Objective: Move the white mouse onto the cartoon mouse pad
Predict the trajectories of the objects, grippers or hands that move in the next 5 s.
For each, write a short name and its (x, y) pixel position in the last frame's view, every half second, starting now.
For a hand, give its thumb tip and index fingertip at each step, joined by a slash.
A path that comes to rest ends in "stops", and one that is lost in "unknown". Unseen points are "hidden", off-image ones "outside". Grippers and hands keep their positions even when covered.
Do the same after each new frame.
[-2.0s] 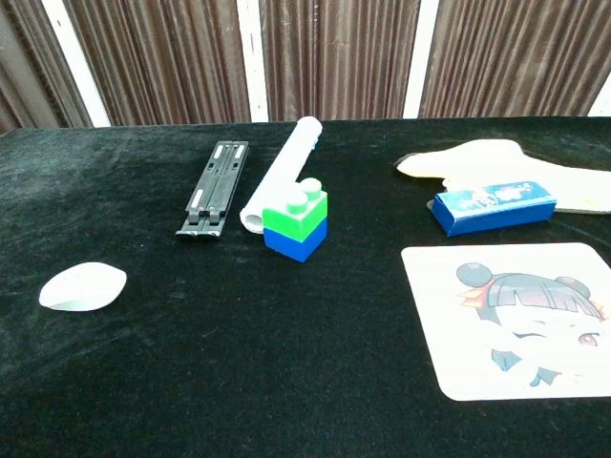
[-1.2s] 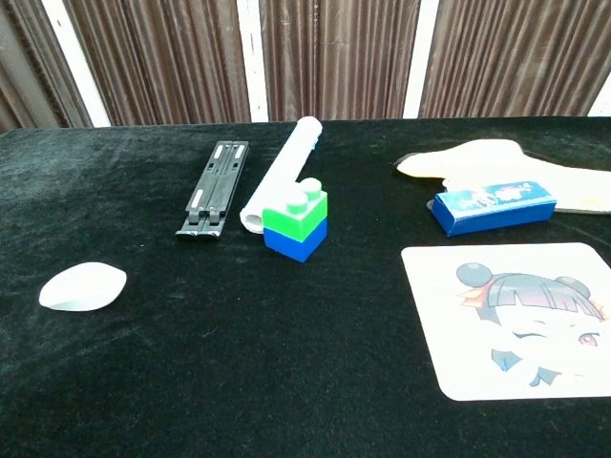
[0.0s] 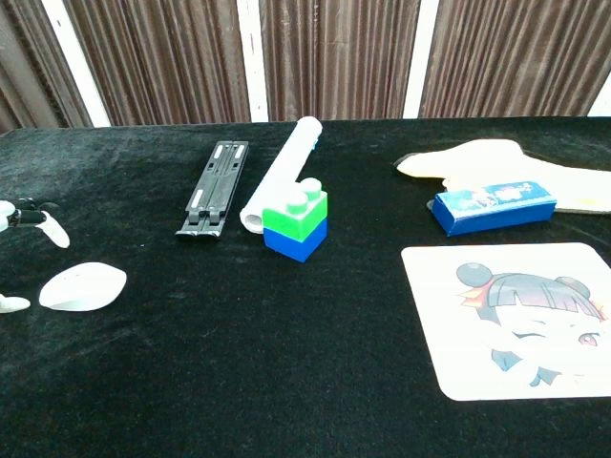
white computer mouse: (83, 287) (83, 287) (89, 290) (136, 264) (230, 257) (316, 267) (351, 286) (363, 304) stops
left robot hand: (28, 303)/(66, 245) (64, 308)/(99, 253) (78, 312)/(107, 266) (127, 287)/(158, 241) (218, 281)/(250, 235) (300, 290)/(338, 247) (332, 306)/(379, 255) (341, 317)/(407, 242) (292, 272)/(356, 179) (79, 247)/(139, 128) (0, 258)/(21, 126)

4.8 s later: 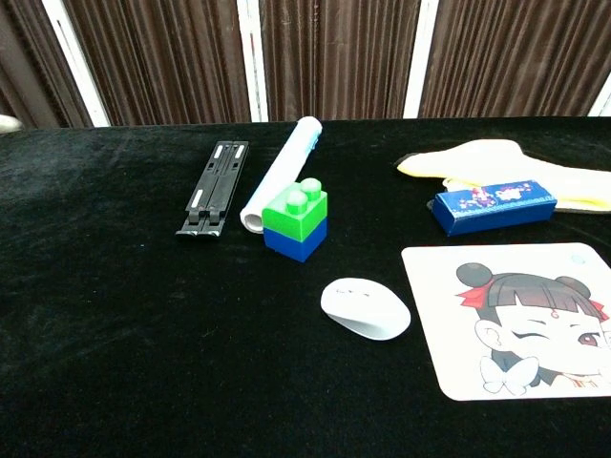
white computer mouse: (366, 308) (366, 308) (366, 308) (366, 308) (366, 308) (366, 308) (366, 308) (364, 304) (359, 299) (376, 283) (408, 265)
right robot hand: outside outside (544, 287)/(517, 156) (485, 297)/(464, 172) (410, 314)/(400, 204) (374, 328)/(373, 232) (369, 331)/(372, 242) (370, 333)/(375, 263) (366, 328)/(372, 273) (382, 310)/(389, 260) (413, 292)/(423, 243)

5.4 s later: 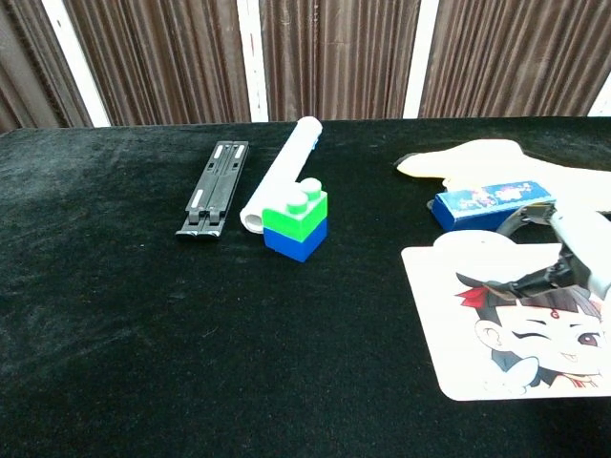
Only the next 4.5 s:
white computer mouse: (480, 258) (514, 283) (528, 289) (530, 291) (530, 294) (531, 293) (534, 291) (541, 290) stops
right robot hand: (484, 284)/(497, 236) (516, 310)/(529, 260) (534, 316)/(545, 262) (537, 316)/(547, 242) (494, 298)/(503, 226) (491, 297)/(501, 221) (490, 292)/(500, 219) (493, 281)/(504, 209) (491, 273)/(500, 201) (519, 261)/(512, 175)

